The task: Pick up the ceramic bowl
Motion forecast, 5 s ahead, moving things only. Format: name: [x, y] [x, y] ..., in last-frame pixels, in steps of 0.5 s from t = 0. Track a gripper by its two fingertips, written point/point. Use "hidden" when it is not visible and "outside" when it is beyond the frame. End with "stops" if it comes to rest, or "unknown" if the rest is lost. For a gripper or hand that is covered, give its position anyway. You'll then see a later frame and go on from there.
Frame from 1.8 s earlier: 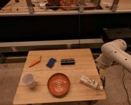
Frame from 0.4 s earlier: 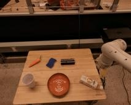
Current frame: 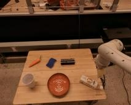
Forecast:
robot's right gripper: [99, 75]/[95, 60] [97, 75]/[91, 60] [93, 75]/[86, 61] [88, 76]/[79, 62] [86, 76]/[74, 63] [83, 76]/[70, 66] [81, 76]/[67, 69] [81, 77]/[66, 72] [80, 78]/[66, 74] [80, 79]/[65, 76] [80, 80]/[65, 78]

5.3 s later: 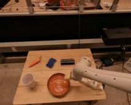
robot's right gripper: [79, 80]/[65, 78] [79, 80]/[64, 79] [78, 80]/[64, 80] [77, 80]/[63, 80] [77, 80]/[63, 80] [76, 80]/[62, 81] [76, 81]/[62, 81] [75, 81]/[61, 81] stops

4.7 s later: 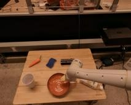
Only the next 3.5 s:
red-brown ceramic bowl: [59, 85] [59, 85] [59, 85] [59, 85] [59, 84] [57, 83] [57, 80] [58, 78]
robot's right gripper: [75, 80]/[61, 81] [74, 80]/[61, 81] [74, 80]/[60, 80] [73, 80]/[61, 80] [70, 80]/[63, 80] [68, 78]/[65, 78] [68, 76]/[65, 76] [68, 74]/[65, 75]

